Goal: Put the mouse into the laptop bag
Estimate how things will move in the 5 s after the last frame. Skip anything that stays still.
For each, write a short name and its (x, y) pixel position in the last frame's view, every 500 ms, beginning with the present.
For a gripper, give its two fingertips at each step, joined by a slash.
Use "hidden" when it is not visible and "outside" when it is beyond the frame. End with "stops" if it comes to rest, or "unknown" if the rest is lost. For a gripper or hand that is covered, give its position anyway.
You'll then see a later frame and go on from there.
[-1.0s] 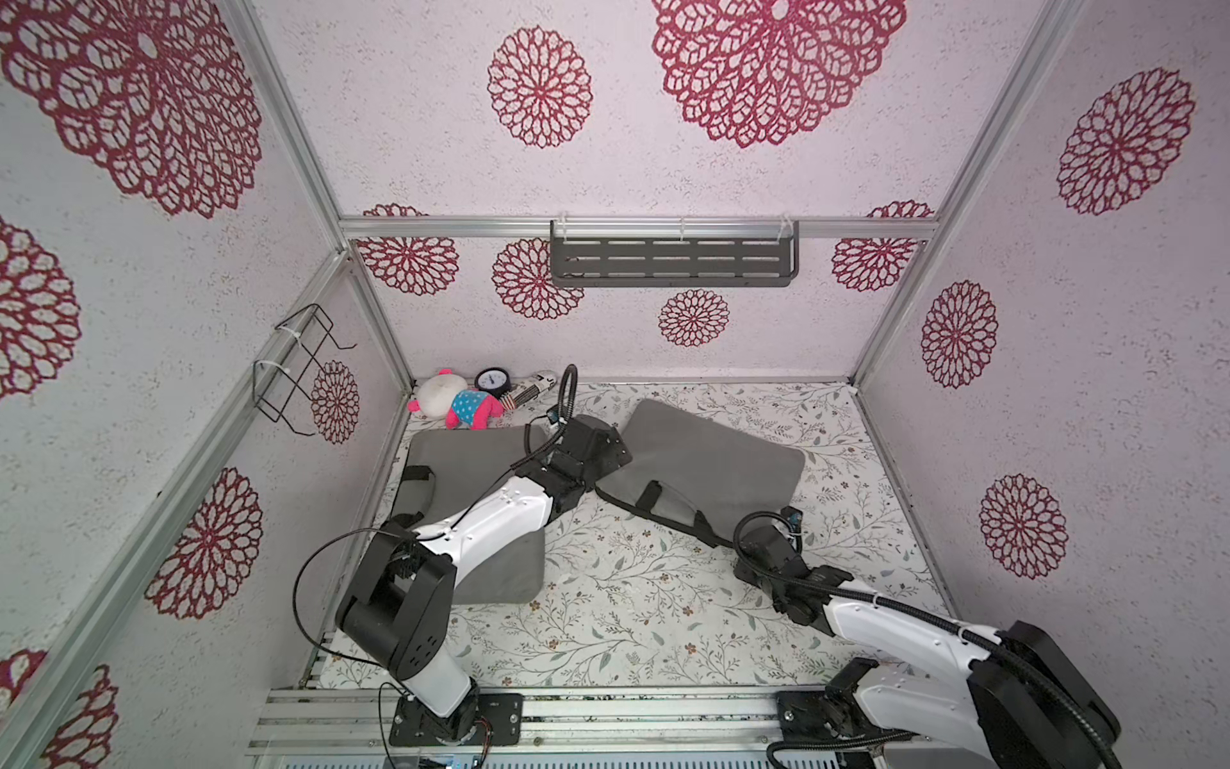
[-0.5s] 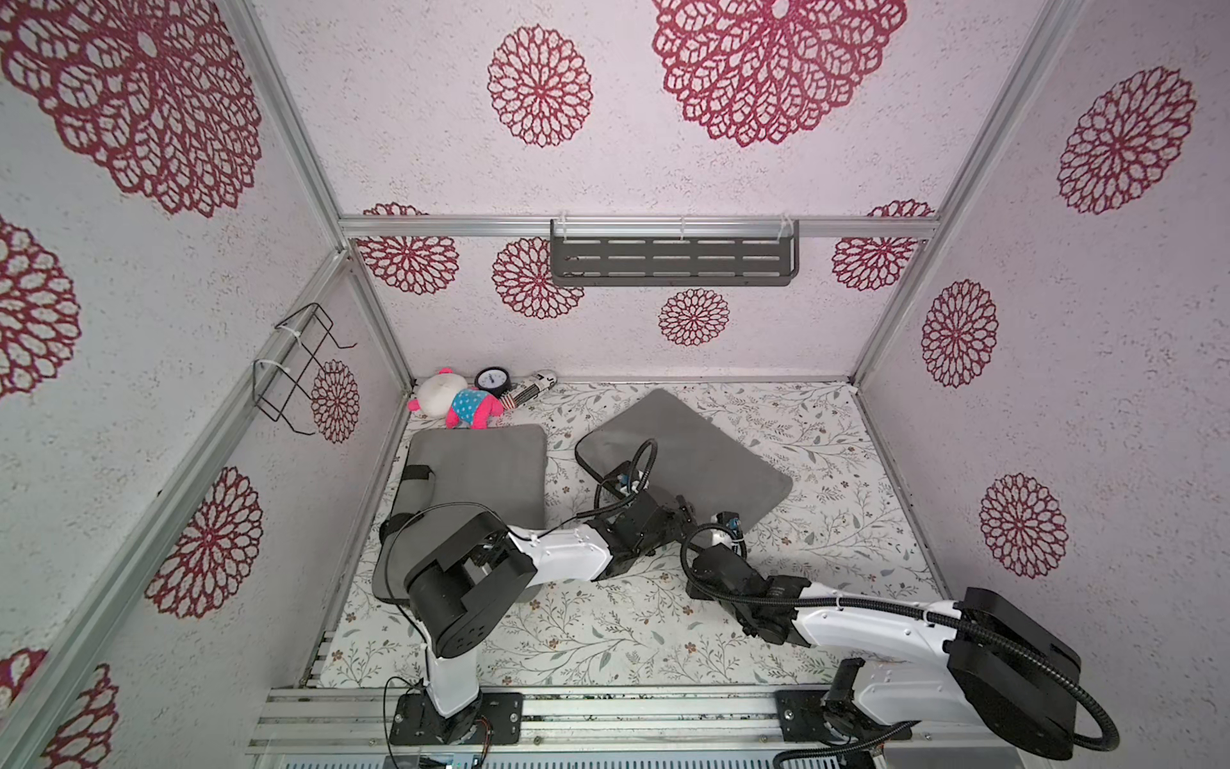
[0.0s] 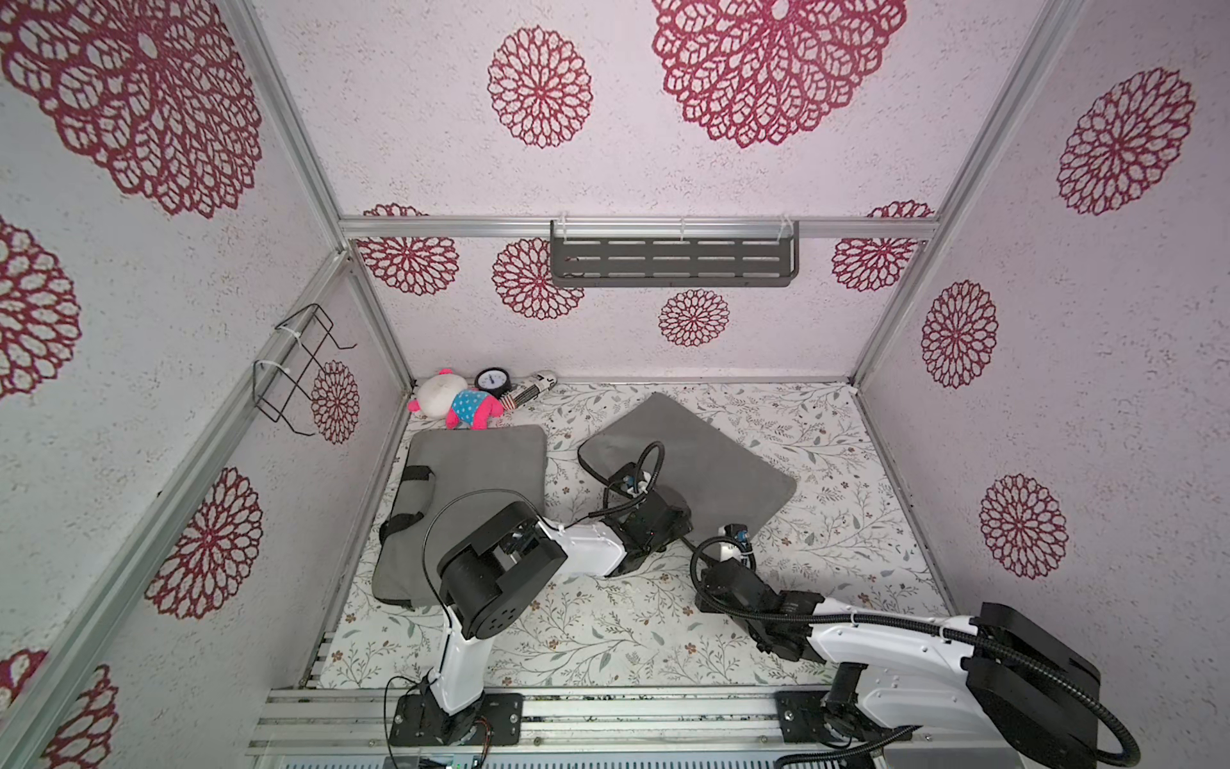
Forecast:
robot's left gripper: (674, 522)/(689, 513) (680, 512)/(683, 510) (681, 513)/(685, 510) (684, 549)/(718, 530) (715, 546)/(716, 546) (700, 546)/(702, 545) (692, 540)/(694, 539) (685, 539)/(687, 538) (674, 525)/(689, 516) (590, 472)/(634, 451) (424, 483)/(477, 462)
robot's right gripper: (703, 574)/(704, 574) (724, 576)/(725, 577) (731, 567)/(733, 567) (724, 575)/(726, 575) (720, 574)/(721, 575) (724, 567)/(725, 568) (720, 564)/(722, 565) (719, 561)/(720, 561) (759, 527)/(803, 554) (788, 501)/(842, 514) (794, 498)/(847, 502)

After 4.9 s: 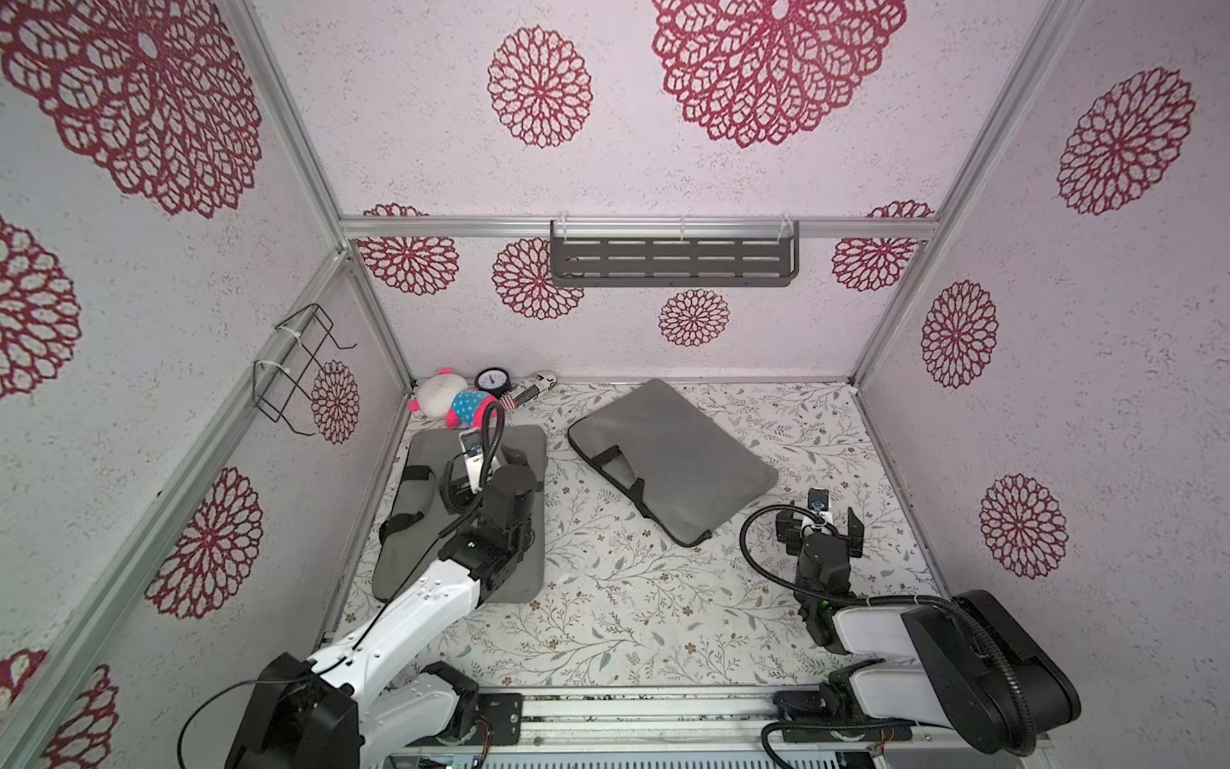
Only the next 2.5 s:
robot's left gripper: (450, 469)/(503, 449) (388, 528)/(439, 500) (424, 491)/(473, 476) (421, 488)/(468, 474) (423, 477)/(470, 464) (423, 477)/(470, 464)

